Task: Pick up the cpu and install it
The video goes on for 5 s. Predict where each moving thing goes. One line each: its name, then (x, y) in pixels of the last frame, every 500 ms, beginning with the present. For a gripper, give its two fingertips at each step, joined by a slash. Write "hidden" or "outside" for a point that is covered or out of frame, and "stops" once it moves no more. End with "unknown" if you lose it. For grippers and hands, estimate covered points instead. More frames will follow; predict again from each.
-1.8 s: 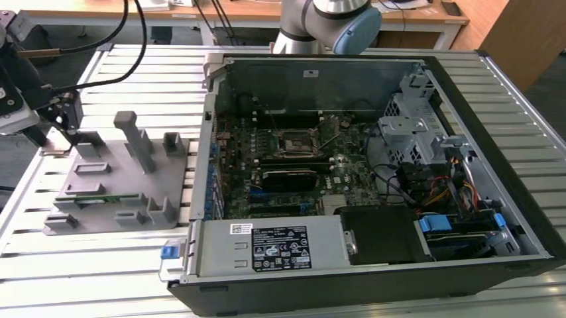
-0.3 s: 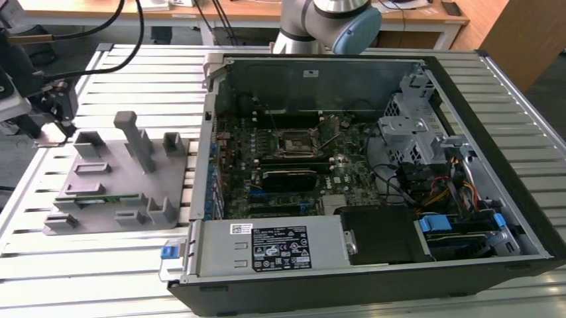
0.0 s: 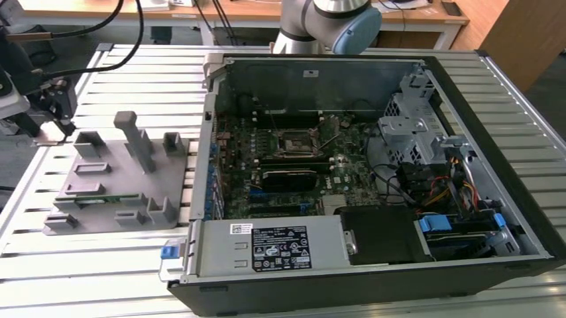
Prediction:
square silver CPU: (49, 133) (45, 129) (43, 126) (40, 122) (37, 119) (35, 116) (32, 112) (29, 109) (26, 105) (23, 101) (20, 97)
gripper: (72, 135)/(42, 136) (69, 131)/(39, 132) (67, 127)/(37, 128) (65, 123)/(34, 124) (63, 120)/(31, 121) (61, 117)/(29, 118) (58, 114)/(26, 115) (56, 111)/(24, 112) (54, 107)/(21, 108) (51, 103)/(18, 104) (48, 98)/(14, 98)

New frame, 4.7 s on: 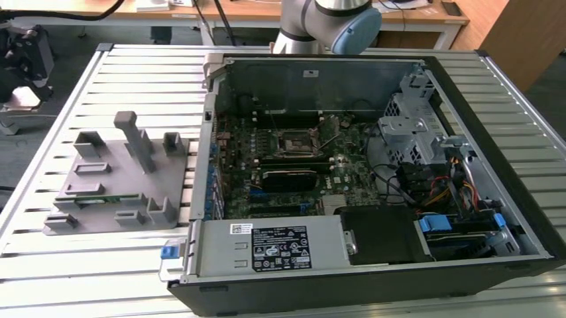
square silver CPU: (21, 99) (19, 95) (17, 91) (14, 87) (20, 87) (26, 87) (33, 87) (39, 87) (42, 87) (46, 86) (50, 86)
gripper: (50, 101)/(16, 102) (47, 96)/(13, 96) (44, 92)/(10, 92) (44, 89)/(9, 90) (49, 89)/(14, 90) (56, 89)/(21, 89) (63, 89)/(29, 89) (67, 89)/(33, 90) (70, 89)/(36, 90) (74, 89)/(40, 90) (78, 89)/(44, 90)

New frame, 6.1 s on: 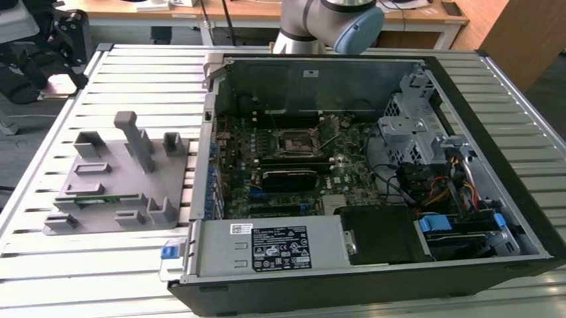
square silver CPU: (58, 86) (61, 86) (64, 86) (66, 86) (68, 86) (71, 86) (75, 86) (81, 85) (86, 85) (92, 85) (97, 85)
gripper: (85, 89)/(52, 90) (88, 89)/(54, 90) (90, 89)/(57, 89) (93, 89)/(59, 89) (94, 89)/(61, 89) (97, 89)/(63, 89) (100, 88)/(67, 89) (105, 88)/(72, 88) (111, 88)/(78, 88) (116, 87)/(83, 88) (121, 87)/(88, 88)

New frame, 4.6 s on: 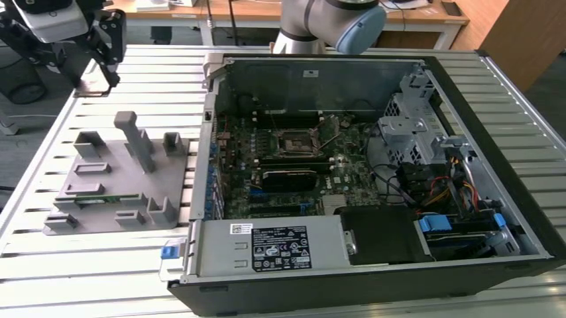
square silver CPU: (93, 85) (98, 85) (103, 85) (108, 85) (113, 85) (118, 84) (124, 84) (128, 84) (134, 84) (138, 84) (143, 84)
gripper: (117, 87)/(84, 88) (122, 87)/(89, 88) (127, 87)/(95, 87) (132, 87)/(99, 87) (136, 87)/(104, 87) (141, 87)/(109, 87) (146, 87)/(114, 87) (151, 86)/(119, 87) (155, 86)/(124, 87) (160, 86)/(128, 87) (164, 86)/(132, 86)

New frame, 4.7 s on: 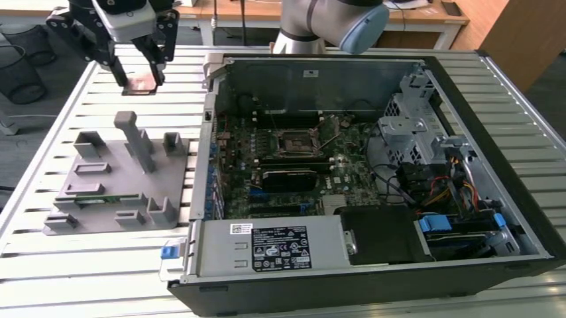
square silver CPU: (140, 84) (145, 84) (149, 83) (154, 83) (159, 83) (164, 83) (169, 83) (174, 83) (179, 82) (184, 82) (188, 82)
gripper: (162, 86)/(130, 86) (166, 86)/(134, 86) (170, 86)/(139, 86) (175, 86)/(144, 86) (180, 86)/(149, 86) (185, 85)/(154, 86) (190, 85)/(159, 85) (194, 85)/(164, 85) (199, 85)/(168, 85) (203, 85)/(173, 85) (208, 85)/(178, 85)

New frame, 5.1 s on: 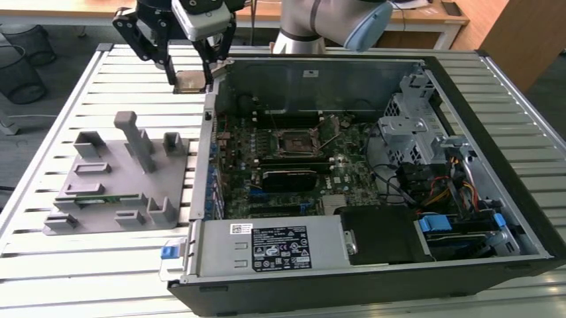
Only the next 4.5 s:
square silver CPU: (189, 82) (194, 82) (199, 82) (203, 81) (208, 81) (213, 81) (218, 81) (223, 81) (228, 81) (234, 80)
gripper: (209, 85)/(179, 85) (213, 85)/(183, 85) (217, 85)/(188, 85) (222, 85)/(192, 85) (226, 85)/(197, 85) (231, 85)/(201, 85) (236, 85)/(206, 85) (241, 85)/(211, 85) (245, 85)/(216, 85) (251, 84)/(222, 84)

